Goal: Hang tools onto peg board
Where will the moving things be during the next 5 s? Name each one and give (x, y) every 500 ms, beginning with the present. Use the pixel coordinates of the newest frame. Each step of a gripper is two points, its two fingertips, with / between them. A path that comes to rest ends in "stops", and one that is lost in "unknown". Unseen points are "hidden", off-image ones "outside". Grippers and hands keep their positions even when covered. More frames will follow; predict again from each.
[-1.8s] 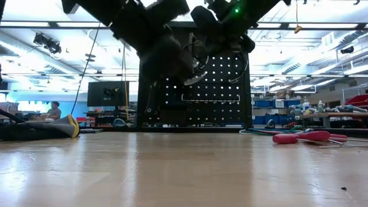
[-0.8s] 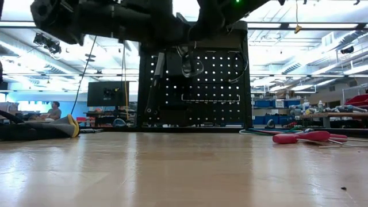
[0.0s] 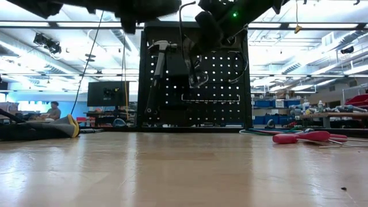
clear safety glasses: (194, 59) (195, 60) (199, 60) (203, 59) (204, 61) (201, 63) (197, 63) (192, 64) (190, 63) (189, 62) (189, 60)
robot's left gripper: (178, 10)/(181, 4) (183, 35)/(186, 31) (188, 47)/(191, 43) (196, 58)/(200, 56) (179, 25)/(183, 23) (177, 39)/(181, 38) (175, 43)/(179, 43) (186, 43)/(189, 42) (176, 63)/(180, 62) (177, 68)/(188, 63) (179, 75)/(192, 72)
robot's right gripper: (191, 51)/(191, 51) (194, 53)/(195, 54) (203, 60)/(203, 60) (202, 56)/(202, 56) (209, 49)/(209, 48) (196, 45)/(196, 45) (190, 52)/(191, 53) (191, 56)/(192, 56) (197, 60)/(198, 60) (198, 49)/(198, 49) (198, 48)/(199, 48)

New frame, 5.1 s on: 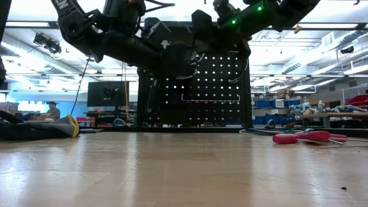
clear safety glasses: (189, 60) (189, 58) (190, 57) (190, 57) (191, 56) (191, 56) (190, 56) (188, 59) (178, 87) (172, 120) (173, 118)
robot's left gripper: (180, 75)/(194, 74) (187, 72)/(201, 71) (187, 71)/(200, 71) (183, 71)/(195, 74) (181, 68)/(194, 73) (181, 66)/(193, 73) (182, 69)/(193, 73) (183, 70)/(193, 73) (189, 48)/(198, 47) (190, 38)/(198, 35) (183, 78)/(188, 79)
robot's right gripper: (198, 48)/(199, 48) (200, 45)/(201, 45) (201, 46)/(201, 46) (202, 50)/(203, 51) (203, 53)/(204, 54) (202, 55)/(203, 56) (202, 55)/(203, 56) (201, 54)/(202, 55) (215, 31)/(224, 40) (217, 65)/(227, 74) (201, 112)/(208, 113)

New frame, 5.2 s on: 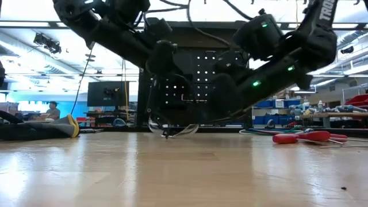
clear safety glasses: (174, 116) (175, 116) (189, 110) (196, 110) (198, 112) (198, 111) (198, 111) (199, 111) (198, 110) (199, 102) (202, 89)
robot's left gripper: (183, 81)/(188, 81) (177, 81)/(183, 82) (178, 56)/(179, 53) (192, 71)/(194, 68) (192, 72)/(192, 72) (191, 74)/(192, 69) (189, 77)/(191, 70) (192, 70)/(193, 65) (192, 66)/(192, 66) (195, 55)/(195, 55) (197, 43)/(197, 42)
robot's right gripper: (187, 117)/(194, 119) (183, 123)/(188, 123) (192, 100)/(193, 100) (195, 102)/(195, 102) (195, 103)/(195, 103) (195, 103)/(196, 103) (196, 103)/(196, 103) (196, 103)/(197, 103) (196, 103)/(197, 103) (200, 78)/(203, 79) (226, 67)/(233, 68)

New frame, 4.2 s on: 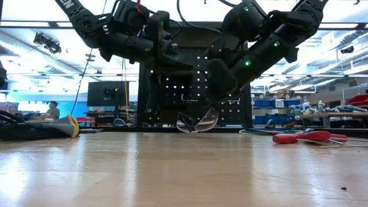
clear safety glasses: (197, 109) (200, 97) (203, 84) (206, 71) (209, 69) (210, 66) (211, 63) (221, 71) (227, 81) (217, 71) (207, 62)
robot's left gripper: (193, 66)/(193, 66) (196, 49)/(196, 49) (197, 41)/(197, 41) (196, 30)/(196, 30) (196, 23)/(196, 23) (196, 21)/(196, 21) (195, 21)/(195, 17) (191, 20)/(191, 17) (200, 43)/(201, 42) (198, 55)/(199, 54) (193, 40)/(193, 39)
robot's right gripper: (196, 102)/(197, 102) (214, 63)/(218, 64) (224, 76)/(234, 75) (209, 76)/(227, 78) (210, 69)/(226, 69) (211, 68)/(222, 68) (210, 56)/(220, 59) (234, 58)/(240, 62) (223, 74)/(228, 73) (213, 56)/(219, 58) (213, 54)/(221, 56)

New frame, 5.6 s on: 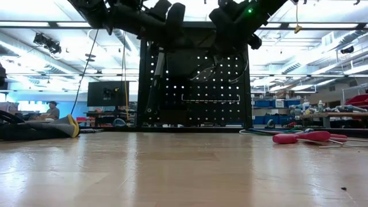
clear safety glasses: (205, 62) (213, 54) (218, 49) (217, 53) (217, 53) (216, 54) (215, 56) (212, 58) (213, 61) (216, 63) (218, 64)
robot's left gripper: (193, 44)/(194, 43) (172, 23)/(173, 22) (165, 30)/(165, 28) (164, 33)/(164, 31) (163, 34)/(164, 32) (163, 34)/(164, 33) (164, 34)/(164, 32) (164, 31)/(165, 30) (165, 31)/(165, 29) (164, 32)/(165, 30) (157, 39)/(158, 38)
robot's right gripper: (209, 52)/(218, 55) (218, 43)/(229, 45) (220, 46)/(231, 49) (215, 47)/(225, 52) (217, 49)/(226, 55) (219, 47)/(227, 54) (212, 53)/(221, 60) (211, 51)/(221, 56) (208, 49)/(218, 53) (207, 50)/(218, 53) (207, 47)/(219, 52)

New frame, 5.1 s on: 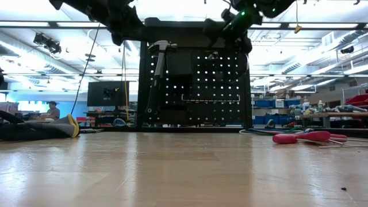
robot's left gripper: (155, 40)/(156, 39) (157, 36)/(157, 35) (156, 38)/(157, 37) (156, 38)/(157, 37) (156, 38)/(157, 37) (159, 29)/(160, 28) (160, 16)/(160, 14) (159, 28)/(159, 26) (163, 31)/(164, 30) (162, 38)/(163, 37) (164, 41)/(164, 40)
robot's right gripper: (210, 45)/(222, 50) (203, 48)/(209, 52) (214, 49)/(215, 50) (221, 48)/(222, 48) (236, 40)/(237, 40) (258, 67)/(259, 67) (221, 43)/(233, 52) (214, 45)/(231, 55) (205, 50)/(223, 58) (209, 52)/(228, 56) (210, 52)/(227, 59)

